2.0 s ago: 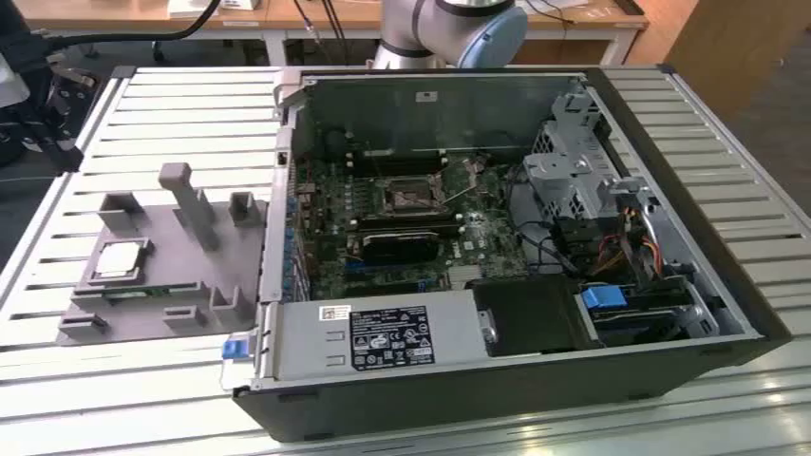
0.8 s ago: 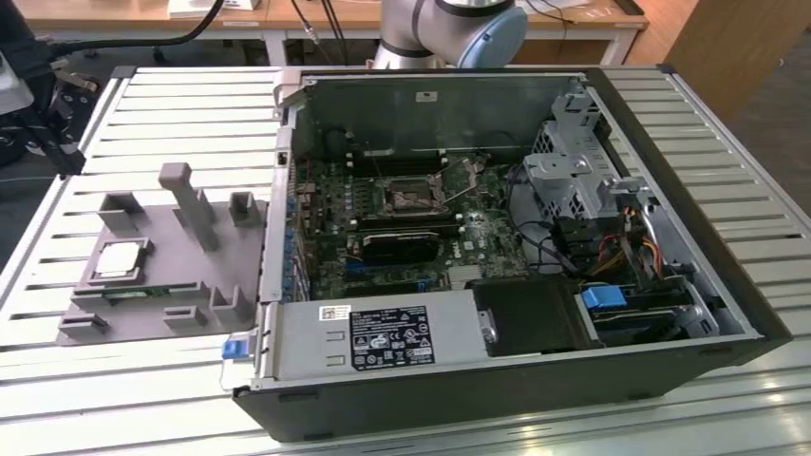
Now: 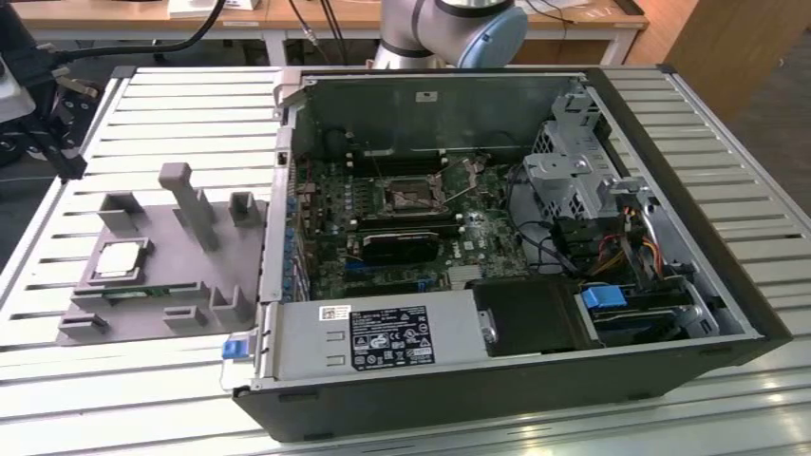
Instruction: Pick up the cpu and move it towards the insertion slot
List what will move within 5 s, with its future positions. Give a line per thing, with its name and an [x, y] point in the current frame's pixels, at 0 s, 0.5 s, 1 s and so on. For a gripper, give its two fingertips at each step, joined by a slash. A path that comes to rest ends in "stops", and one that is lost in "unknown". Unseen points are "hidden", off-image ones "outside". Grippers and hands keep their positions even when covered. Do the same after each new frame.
gripper: [78, 172]/[78, 172] [78, 175]/[78, 175] [79, 180]/[79, 180] [80, 184]/[80, 184] [79, 187]/[79, 187] [79, 190]/[79, 190] [81, 194]/[81, 194] [85, 199]/[85, 199] [88, 204]/[88, 204] [91, 208]/[90, 208] [93, 212]/[93, 212]

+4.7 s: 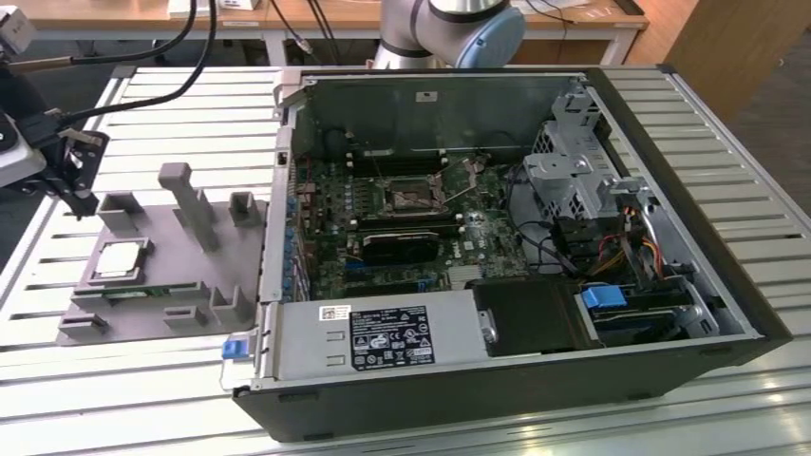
gripper: [92, 209]/[91, 209] [94, 214]/[94, 214] [97, 219]/[96, 219] [98, 223]/[97, 223] [99, 227]/[99, 227] [100, 231]/[99, 231] [103, 236]/[102, 236] [105, 241]/[105, 241] [108, 244]/[107, 244] [114, 248]/[114, 248] [116, 251]/[116, 251]

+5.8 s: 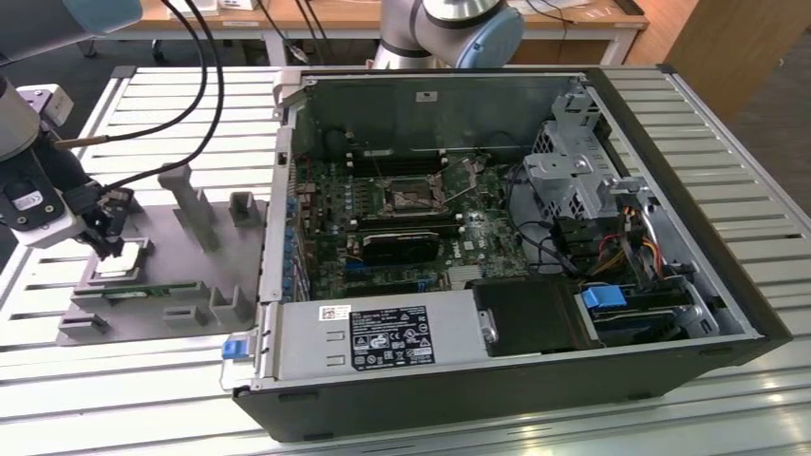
gripper: [118, 251]/[115, 251] [127, 250]/[105, 252] [134, 248]/[97, 252] [136, 247]/[94, 252] [132, 249]/[89, 253] [131, 250]/[88, 253] [135, 253]/[92, 256] [140, 255]/[98, 258] stops

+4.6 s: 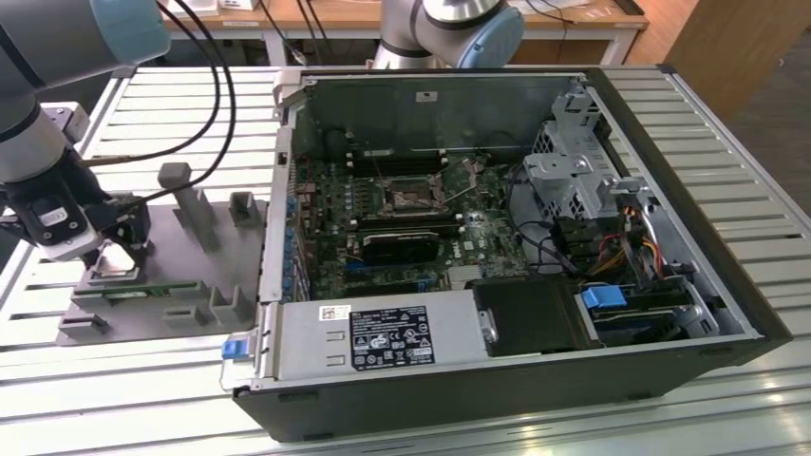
silver CPU chip: [118, 260] [118, 260] [118, 260] [118, 260] [118, 260] [115, 256] [106, 247] [96, 237] [87, 227] [81, 219] [75, 212]
gripper: [140, 257]/[98, 260] [141, 259]/[100, 262] [142, 260]/[101, 263] [143, 260]/[101, 263] [141, 261]/[104, 263] [139, 258]/[101, 261] [132, 250]/[94, 253] [124, 240]/[85, 243] [117, 230]/[76, 233] [110, 221]/[68, 224] [104, 212]/[61, 215]

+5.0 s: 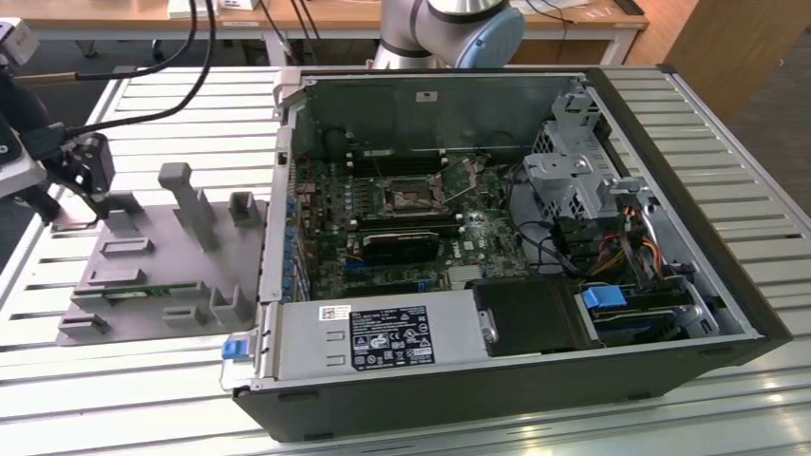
silver CPU chip: [75, 212] [70, 205] [64, 198] [57, 191] [51, 183] [45, 175] [38, 166] [29, 156] [20, 145] [13, 136] [8, 128]
gripper: [104, 212]/[61, 215] [99, 206]/[55, 209] [94, 199]/[49, 202] [89, 191]/[43, 194] [84, 184]/[38, 187] [79, 176]/[31, 179] [72, 166]/[23, 170] [64, 155]/[14, 159] [56, 144]/[5, 148] [49, 134]/outside [44, 127]/outside

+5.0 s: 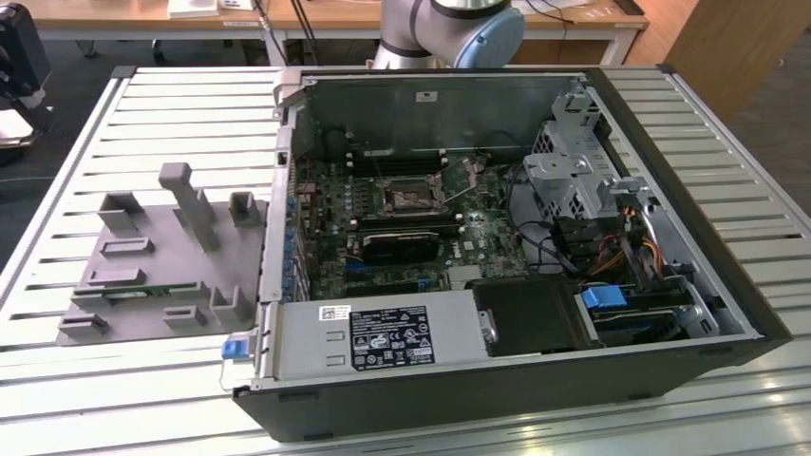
silver CPU chip: [8, 128] [7, 127] [11, 127] [21, 127] [35, 126] [49, 125] [65, 124] [81, 123] [98, 122] [115, 122] [128, 122]
gripper: [44, 127]/outside [43, 125]/outside [46, 125]/outside [57, 125]/[4, 129] [71, 124]/[18, 128] [87, 124]/[34, 128] [102, 123]/[50, 127] [116, 123]/[64, 127] [133, 122]/[82, 126] [151, 122]/[100, 126] [166, 122]/[115, 125]

